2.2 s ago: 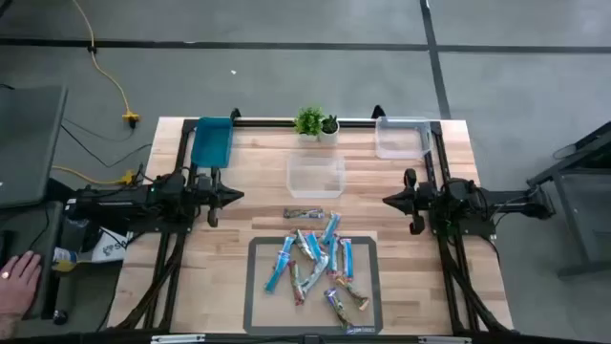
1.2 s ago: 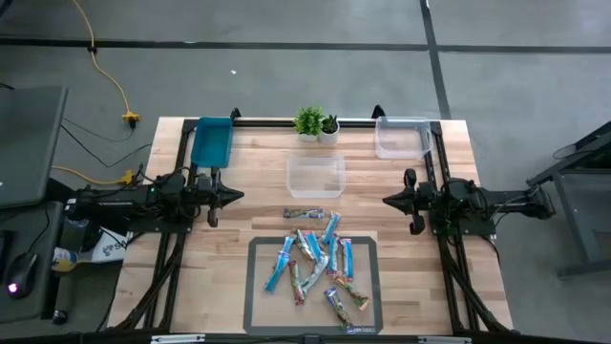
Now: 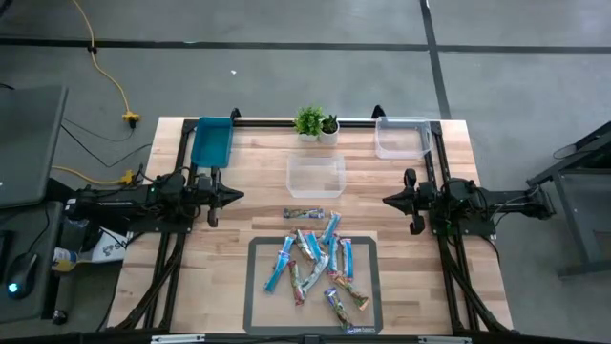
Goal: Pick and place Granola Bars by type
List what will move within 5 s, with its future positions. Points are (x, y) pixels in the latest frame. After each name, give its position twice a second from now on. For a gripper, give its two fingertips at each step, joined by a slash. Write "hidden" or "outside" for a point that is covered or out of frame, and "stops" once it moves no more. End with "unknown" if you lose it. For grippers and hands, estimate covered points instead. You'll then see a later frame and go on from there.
robot's right gripper: (382, 201)/(382, 201) (382, 201)/(382, 201) (383, 201)/(383, 201) (383, 201)/(383, 201) (384, 192)/(384, 192) (388, 179)/(388, 179) (374, 187)/(374, 187) (352, 206)/(352, 206) (336, 208)/(336, 208) (333, 216)/(333, 216) (324, 217)/(323, 215)

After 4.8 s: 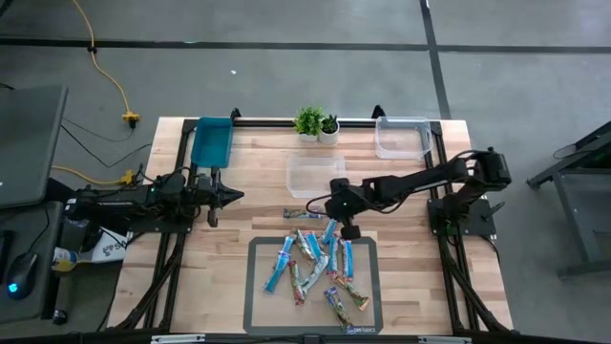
robot's right gripper: (327, 216)/(327, 216) (319, 219)/(318, 209) (308, 221)/(307, 207) (304, 218)/(303, 205) (306, 219)/(304, 206) (304, 223)/(302, 210) (303, 215)/(302, 202) (298, 221)/(298, 207) stops

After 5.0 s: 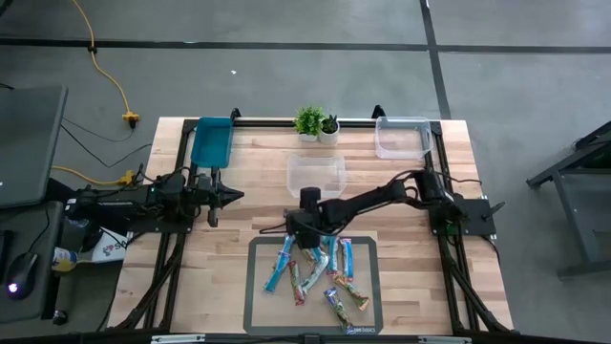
granola bar with dark blue ends: (304, 213) hidden hidden hidden hidden hidden hidden hidden hidden (313, 183) hidden
robot's right gripper: (301, 222)/(302, 210) (302, 221)/(302, 212) (302, 220)/(302, 215) (300, 218)/(300, 215) (286, 213)/(286, 211) (281, 185)/(282, 183) (309, 165)/(309, 164) (324, 180)/(324, 179) (311, 184)/(311, 182) (313, 185)/(313, 179) (304, 174)/(305, 166)

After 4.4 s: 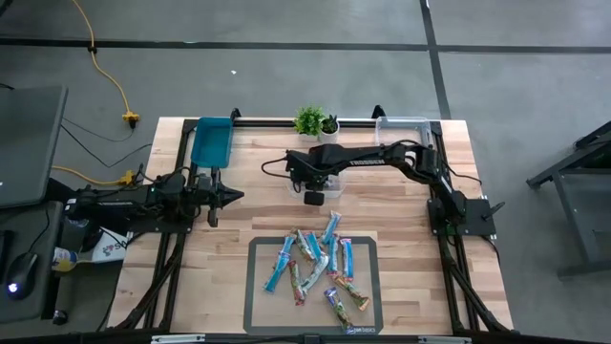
robot's right gripper: (312, 184)/(312, 179) (308, 176)/(309, 168) (289, 183)/(290, 174) (303, 239)/(303, 229) (329, 283)/(331, 273) (341, 274)/(348, 267) (345, 264)/(353, 260) (343, 261)/(352, 258) (343, 258)/(356, 254) (342, 261)/(355, 258) (342, 263)/(351, 261)

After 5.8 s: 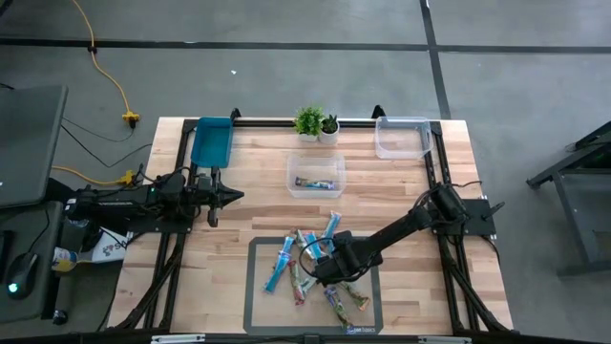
light blue granola bar with red ends: hidden hidden hidden (305, 225) (306, 204) (314, 169) (335, 131) (358, 94) (375, 66) (369, 77) (364, 87)
robot's right gripper: (346, 264)/(348, 263) (344, 262)/(345, 261) (321, 244)/(322, 242) (296, 227)/(297, 225) (299, 206)/(300, 203) (308, 165)/(310, 163) (339, 107)/(341, 106) (371, 70)/(373, 70) (371, 69)/(373, 69) (358, 89)/(361, 89) (361, 87)/(364, 86)

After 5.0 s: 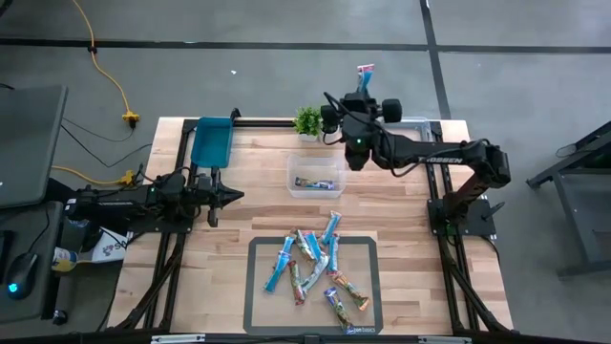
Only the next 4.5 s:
light blue granola bar with red ends: (364, 87) (370, 77) (379, 66) (383, 64) (361, 87) (333, 114) hidden (393, 135) stops
robot's right gripper: (361, 87)/(364, 86) (371, 76)/(374, 76) (381, 69)/(384, 68) (388, 65)/(391, 64) (363, 79)/(366, 79) (336, 144)/(338, 143) (381, 142)/(383, 141) (394, 137)/(396, 136) (391, 139)/(394, 139) (386, 137)/(393, 136)

